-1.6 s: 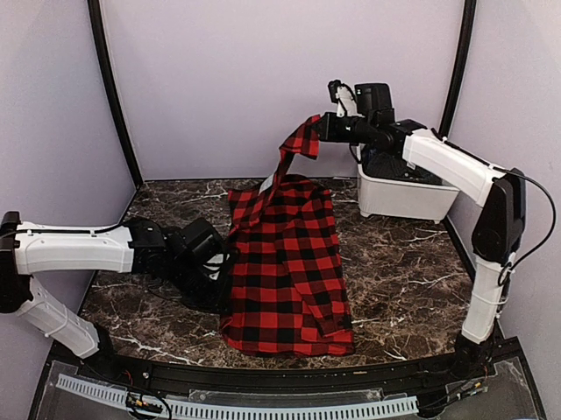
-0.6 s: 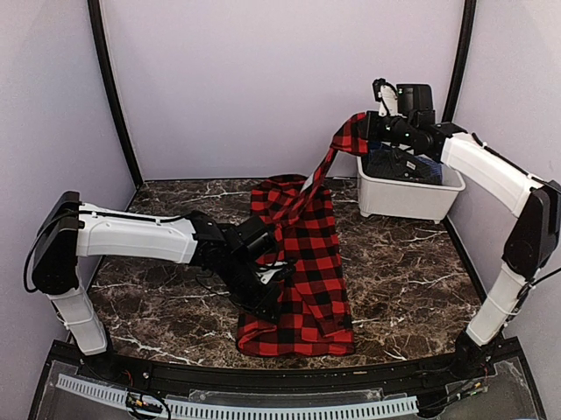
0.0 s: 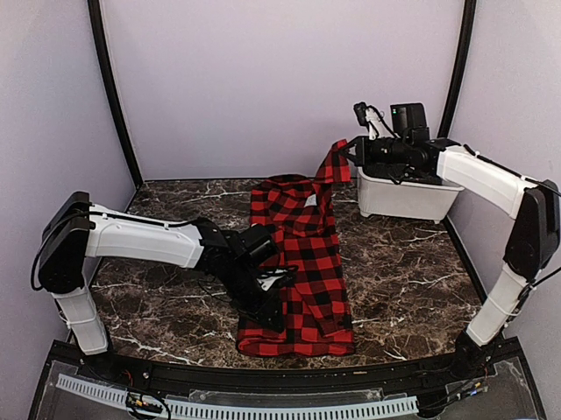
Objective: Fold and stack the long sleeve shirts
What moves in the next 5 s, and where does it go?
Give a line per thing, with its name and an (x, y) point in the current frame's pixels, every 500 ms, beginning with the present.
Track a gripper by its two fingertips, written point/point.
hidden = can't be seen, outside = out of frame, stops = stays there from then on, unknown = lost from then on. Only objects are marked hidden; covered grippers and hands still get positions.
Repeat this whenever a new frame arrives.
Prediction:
robot's left gripper: (270, 327)/(282, 331) (256, 283)/(268, 282) (234, 269)/(246, 266) (235, 272)/(247, 268) (233, 281)/(245, 278) (236, 286)/(246, 283) (243, 289)/(244, 288) (244, 288)/(244, 288) (245, 286)/(246, 286) (237, 289)/(245, 287) (239, 290)/(248, 287)
robot's right gripper: (340, 151)/(340, 151) (319, 169)/(319, 169) (281, 230)/(281, 230) (272, 256)/(272, 256) (265, 271)/(274, 265) (277, 276)/(288, 270) (277, 283)/(288, 275) (274, 281)/(286, 272) (267, 293)/(278, 282) (262, 304)/(273, 292) (263, 303)/(272, 293)

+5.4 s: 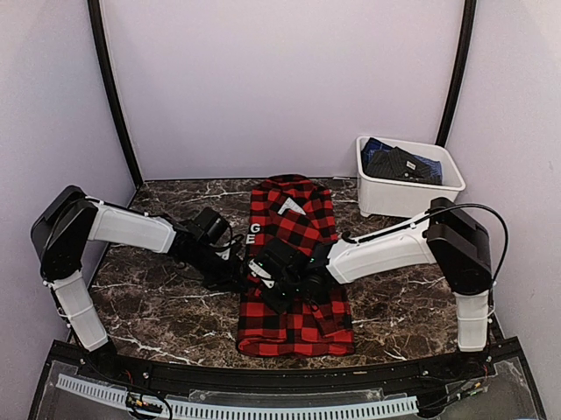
robot's left gripper: (246, 290)/(247, 290) (251, 288)/(251, 288) (246, 300)/(247, 300) (245, 311)/(245, 311) (238, 312)/(251, 310) (237, 266)/(247, 263) (250, 258)/(256, 256) stops
robot's right gripper: (267, 298)/(270, 295) (272, 294)/(272, 294) (271, 307)/(271, 307) (270, 316)/(270, 315) (269, 303)/(282, 290) (279, 216)/(285, 215) (278, 217)/(281, 218) (279, 219)/(282, 220) (275, 198)/(279, 200) (280, 213)/(284, 215) (277, 202)/(284, 205)

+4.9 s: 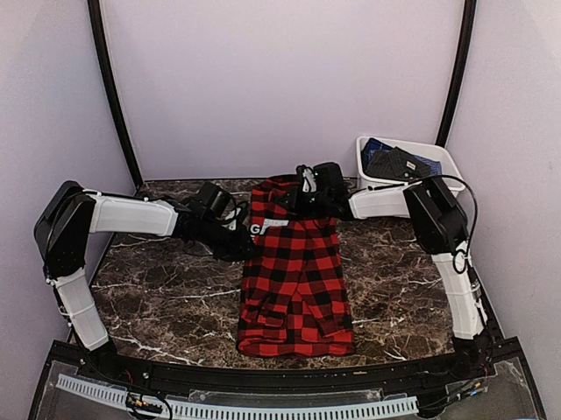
robot's left gripper: (253, 256)/(259, 254) (253, 257)/(259, 255) (251, 260)/(257, 257) (248, 263)/(254, 261) (239, 278)/(245, 276) (242, 306)/(249, 304) (241, 316)/(248, 315) (240, 318)/(247, 316) (247, 316)/(248, 316) (244, 323)/(245, 323) (235, 314)/(247, 311)
robot's right gripper: (277, 202)/(284, 205) (297, 234)/(303, 237) (303, 237)/(308, 240) (304, 241)/(310, 244) (313, 215)/(322, 219) (332, 252)/(343, 254) (339, 265)/(350, 267) (342, 271)/(353, 272) (343, 274)/(354, 276) (342, 278)/(353, 279) (346, 300)/(358, 301)

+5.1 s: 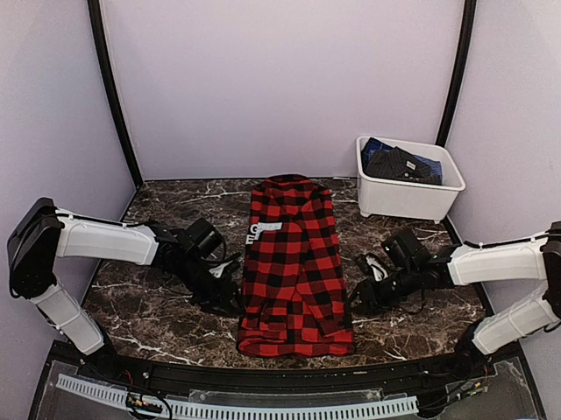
red and black plaid shirt: (295, 270) (295, 270) (295, 270) (295, 270) (293, 266) (289, 256) (291, 241) stops
robot's left gripper: (232, 316)/(244, 313) (234, 323)/(246, 320) (238, 324)/(248, 321) (243, 327)/(245, 326) (245, 322)/(246, 322) (248, 291)/(249, 291) (255, 260)/(255, 260) (256, 255)/(256, 255) (251, 258)/(252, 258) (244, 263)/(254, 249) (235, 261)/(247, 251)
robot's right gripper: (345, 309)/(356, 310) (347, 322)/(358, 324) (346, 325)/(354, 327) (345, 327)/(350, 329) (342, 318)/(342, 318) (335, 278)/(335, 278) (330, 263)/(330, 263) (332, 256)/(332, 256) (331, 256)/(331, 256) (327, 249)/(337, 255) (333, 246)/(347, 250)

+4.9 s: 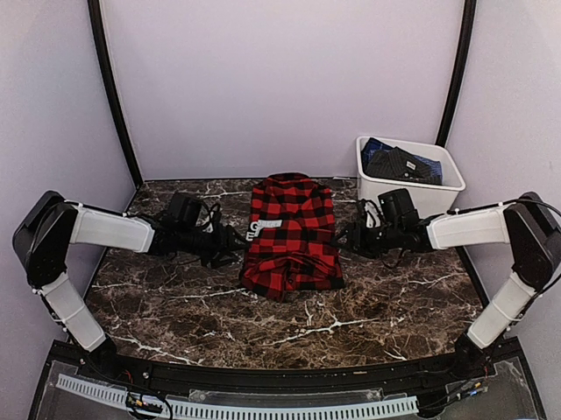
robot's left gripper: (237, 258)/(249, 245) (236, 280)/(247, 275) (251, 272)/(254, 270) (261, 257)/(262, 257) (265, 237)/(265, 236) (265, 230)/(265, 230) (264, 231)/(264, 231) (260, 235)/(261, 234) (255, 233)/(256, 231) (252, 239)/(260, 228) (245, 247)/(255, 236)
robot's right gripper: (332, 242)/(346, 248) (327, 271)/(341, 270) (327, 267)/(333, 266) (324, 248)/(324, 248) (331, 231)/(332, 231) (325, 214)/(336, 215) (295, 256)/(300, 255) (290, 239)/(301, 237) (289, 227)/(305, 224) (314, 229)/(322, 228) (307, 240)/(318, 239)

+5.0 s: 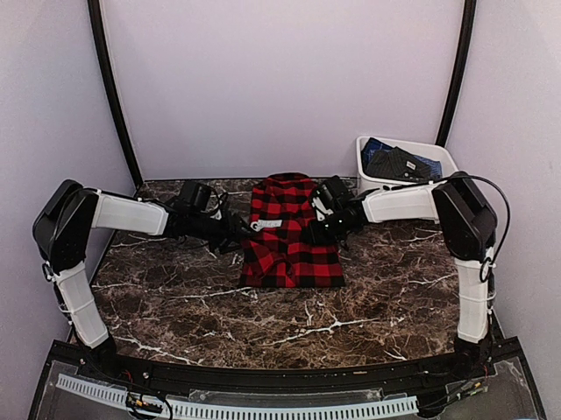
robot's left gripper: (245, 246)/(255, 235) (246, 253)/(256, 243) (260, 246)/(264, 240) (261, 245)/(265, 239) (261, 245)/(265, 239) (261, 244)/(264, 240) (262, 244)/(265, 240) (262, 244)/(265, 240) (260, 245)/(265, 237) (244, 232)/(253, 219) (244, 237)/(252, 229)
robot's right gripper: (308, 241)/(318, 239) (309, 237)/(323, 235) (287, 252)/(304, 243) (315, 234)/(335, 229) (315, 225)/(332, 224) (292, 231)/(307, 228) (277, 263)/(294, 248) (274, 264)/(286, 251) (284, 247)/(284, 247) (293, 246)/(299, 245) (297, 234)/(313, 233)

